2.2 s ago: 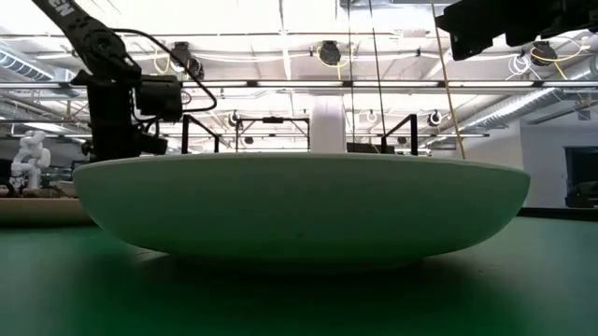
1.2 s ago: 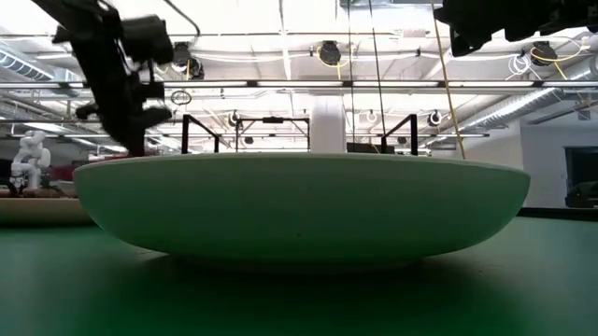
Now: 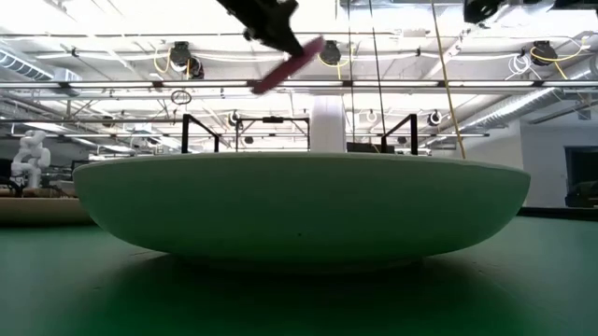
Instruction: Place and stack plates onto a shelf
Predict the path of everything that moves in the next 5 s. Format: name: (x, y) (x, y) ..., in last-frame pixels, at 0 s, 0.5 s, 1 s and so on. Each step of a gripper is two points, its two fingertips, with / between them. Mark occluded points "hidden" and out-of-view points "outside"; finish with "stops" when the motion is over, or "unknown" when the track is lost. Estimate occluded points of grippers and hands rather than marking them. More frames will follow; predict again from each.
pink plate: (289, 65) (310, 92) (330, 118) (349, 139) hidden hidden hidden hidden hidden hidden hidden
light green plate: (301, 209) (301, 209) (301, 209) (301, 209) (301, 209) (301, 209) (301, 209) (301, 209) (301, 209) (301, 209) (308, 186)
robot's left gripper: (303, 54)/(304, 54) (345, 94)/(345, 94) (350, 124)/(351, 124) (349, 126)/(350, 127) (344, 115)/(347, 116) (296, 38)/(298, 35) (239, 63)/(239, 60) (236, 57)/(239, 54) (234, 13)/(237, 8) (233, 29)/(236, 25) (233, 29)/(236, 25)
robot's right gripper: outside outside outside outside outside outside outside outside (438, 6)/(431, 15) (401, 93)/(395, 103) (374, 157)/(371, 168)

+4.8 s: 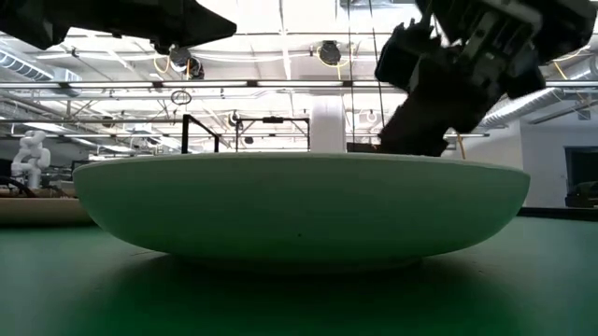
light green plate: (301, 209) (323, 141) (337, 187) (339, 209) (339, 211) (342, 209) (362, 171) (345, 142) (301, 131) (334, 144) (345, 154)
robot's right gripper: (383, 137)/(379, 149) (349, 188)/(347, 199) (342, 178)/(339, 196) (340, 155)/(337, 171) (346, 187)/(344, 200) (359, 204)/(357, 211) (342, 179)/(342, 179) (340, 165)/(340, 165) (324, 109)/(324, 109) (364, 132)/(364, 132) (367, 134)/(372, 134)

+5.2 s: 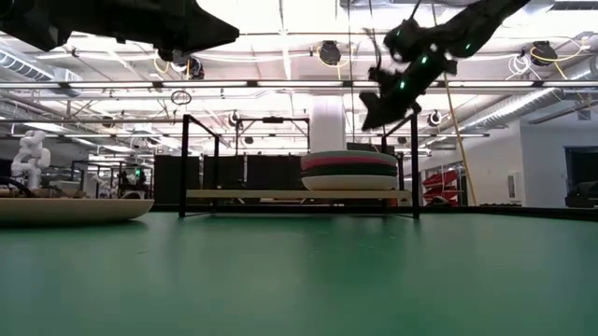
beige plate: (65, 211) (65, 211) (65, 211) (65, 211) (65, 211) (65, 211) (67, 211) (72, 212) (76, 212) (79, 212) (101, 201)
robot's left gripper: (236, 35)/(239, 30) (228, 90)/(231, 85) (172, 113)/(175, 111) (118, 187)/(120, 189) (101, 217)/(102, 221) (103, 217)/(105, 222) (111, 219)/(113, 223) (122, 219)/(123, 223) (126, 218)/(126, 222) (131, 218)/(131, 221) (135, 219)/(135, 220)
robot's right gripper: (365, 126)/(373, 125) (382, 25)/(380, 35) (427, 2)/(417, 16) outside/(425, 14) outside/(425, 14) outside/(425, 14) (394, 61)/(393, 66) (359, 128)/(361, 124) (358, 145)/(360, 141) (358, 145)/(360, 142) (358, 134)/(361, 130)

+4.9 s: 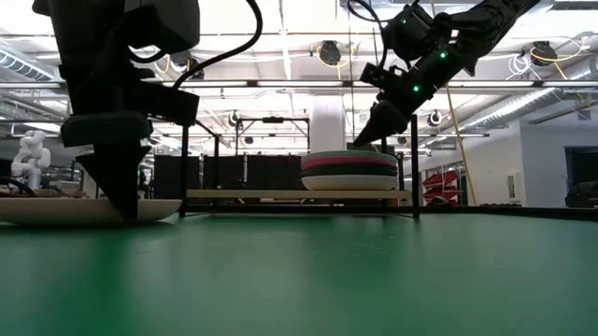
beige plate: (82, 212) (174, 158) (266, 105) (250, 143) (250, 181) stops
robot's left gripper: (135, 218)/(135, 221) (180, 174)/(180, 174) (271, 102)/(271, 102) (264, 134)/(264, 134) (261, 184)/(262, 185) (261, 170)/(262, 172) (266, 71)/(268, 68) outside outside outside outside
robot's right gripper: (358, 140)/(360, 136) (363, 86)/(366, 85) (388, 17)/(389, 22) outside (409, 3)/(405, 11) (409, 3)/(404, 12) (424, 5)/(415, 17) (551, 110)/(525, 127) outside outside (442, 112)/(442, 112)

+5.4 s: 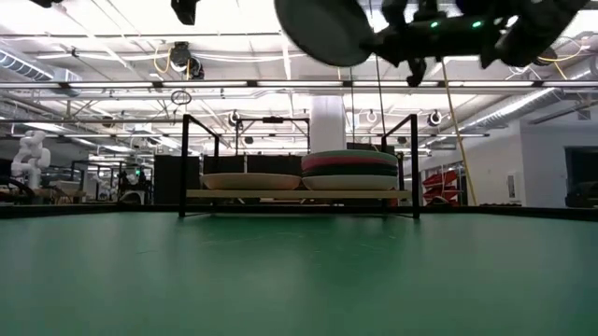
black plate: (324, 21) (289, 89) (259, 148) (252, 166) (251, 173) stops
black plate: hidden hidden hidden hidden hidden hidden hidden hidden (89, 119) (233, 89) (256, 110)
robot's left gripper: outside outside outside outside (235, 23)/(236, 13) (69, 136)/(58, 126) outside outside (78, 173)/(78, 172) (226, 97)/(227, 95) (232, 103)/(233, 102)
robot's right gripper: (364, 41)/(364, 42) (303, 105)/(304, 105) (299, 132)/(299, 133) (297, 105)/(304, 109) (352, 3)/(351, 12) outside outside outside outside stops

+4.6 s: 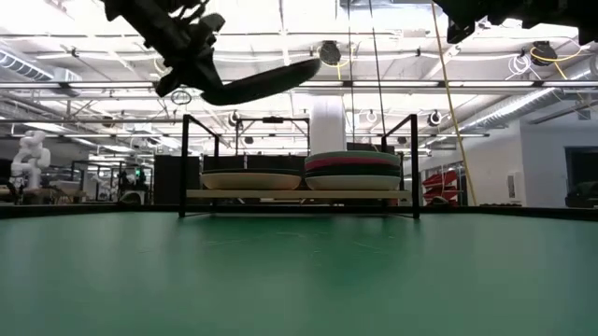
black plate: (262, 83) (255, 116) (249, 149) (248, 150) (247, 157) (247, 167) stops
robot's left gripper: (226, 96)/(227, 94) (232, 112)/(233, 111) (225, 142)/(226, 141) (225, 143)/(226, 143) (226, 145)/(228, 144) (239, 131)/(244, 129) (256, 11)/(258, 7) outside outside (171, 44)/(171, 44) (168, 40)/(168, 40)
robot's right gripper: outside outside outside outside outside outside outside outside/(449, 4) (497, 0)/(487, 11) (475, 38)/(472, 40) (469, 62)/(469, 62)

